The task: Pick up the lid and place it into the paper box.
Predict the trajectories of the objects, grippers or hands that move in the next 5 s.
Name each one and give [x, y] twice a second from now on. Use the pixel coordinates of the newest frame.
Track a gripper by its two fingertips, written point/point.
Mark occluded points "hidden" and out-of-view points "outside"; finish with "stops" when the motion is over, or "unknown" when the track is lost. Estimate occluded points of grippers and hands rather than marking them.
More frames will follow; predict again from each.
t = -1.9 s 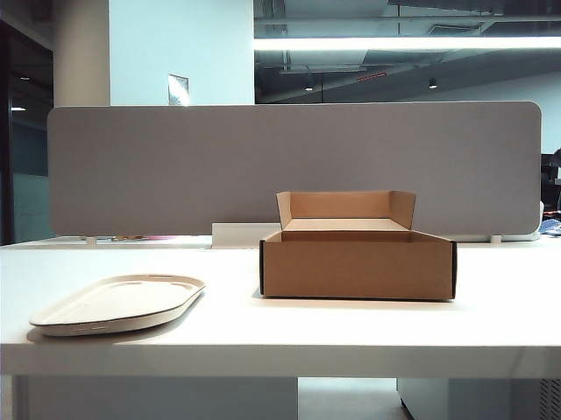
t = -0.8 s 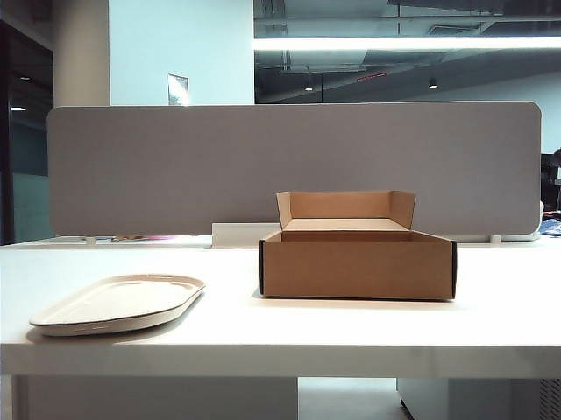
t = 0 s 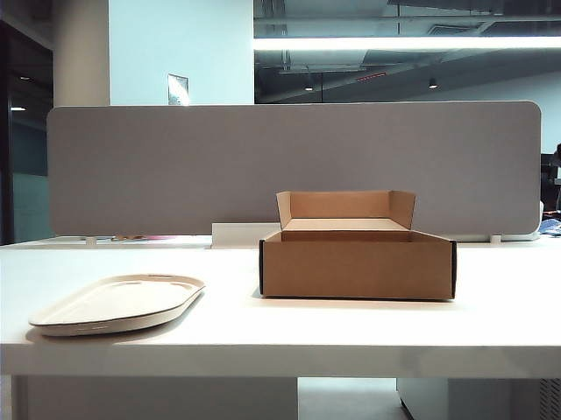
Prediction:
beige paper lid: [120, 304] [120, 304] [120, 304] [120, 304] [117, 304] [105, 305] [103, 290] [144, 180] [274, 117] [305, 192] [321, 244]
robot's left gripper: outside [37, 130]/[39, 129] [89, 211]/[105, 203] [82, 280]/[106, 270] [85, 295]/[108, 285] [104, 292]/[106, 291] [108, 264]/[110, 263] [137, 150]/[139, 149] [243, 76]/[245, 75] [286, 148]/[287, 148] [298, 168]/[313, 165]

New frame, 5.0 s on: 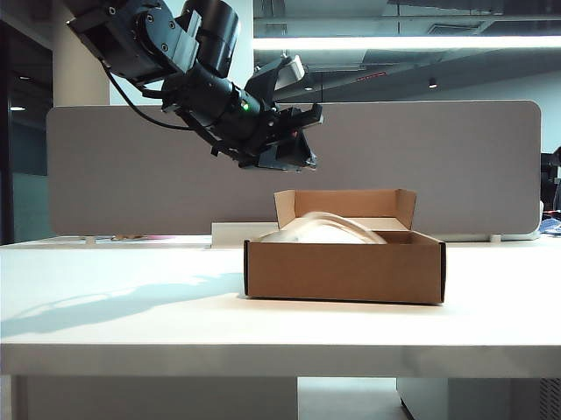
beige paper lid: [322, 247] [332, 249] [338, 251] stops
robot's left gripper: [300, 167]/[314, 165] [279, 147]/[308, 142] [220, 86]/[222, 86] [131, 91]/[132, 90] [15, 59]/[17, 59] outside outside outside outside outside outside

